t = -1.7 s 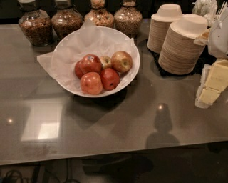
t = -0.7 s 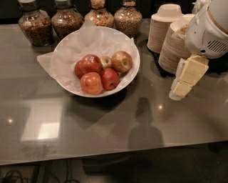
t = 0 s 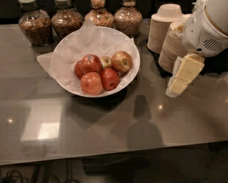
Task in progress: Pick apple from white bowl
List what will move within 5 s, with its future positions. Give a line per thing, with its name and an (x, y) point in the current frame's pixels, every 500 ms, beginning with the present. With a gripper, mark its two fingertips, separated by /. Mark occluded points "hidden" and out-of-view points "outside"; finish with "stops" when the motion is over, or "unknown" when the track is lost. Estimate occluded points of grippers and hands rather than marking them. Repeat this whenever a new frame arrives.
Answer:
robot gripper with yellow fingers: (171, 95)/(170, 34) (161, 87)/(158, 28) (154, 83)/(151, 27) (148, 80)/(146, 27) (147, 81)/(145, 24) (144, 80)/(144, 23) (135, 77)/(139, 21) (131, 75)/(136, 21) (140, 76)/(140, 24) (140, 72)/(137, 24) (138, 71)/(135, 24)

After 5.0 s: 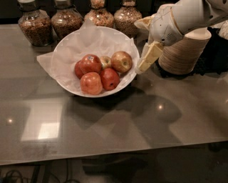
robot gripper with yellow fingers: (138, 71)/(135, 24) (127, 74)/(125, 27) (123, 75)/(121, 30) (122, 76)/(122, 35) (122, 77)/(121, 38) (122, 80)/(122, 42) (122, 81)/(122, 46) (121, 81)/(122, 48) (121, 80)/(121, 50) (120, 78)/(120, 52) (120, 76)/(120, 54)

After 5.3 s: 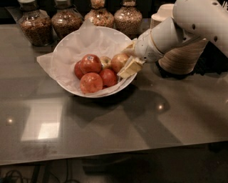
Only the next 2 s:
red-yellow apple: (121, 64) (121, 63) (121, 60) (119, 55) (116, 50)
robot gripper with yellow fingers: (120, 75)/(119, 55) (120, 75)/(119, 54) (119, 72)/(118, 51) (118, 68)/(116, 45) (117, 64)/(114, 38)

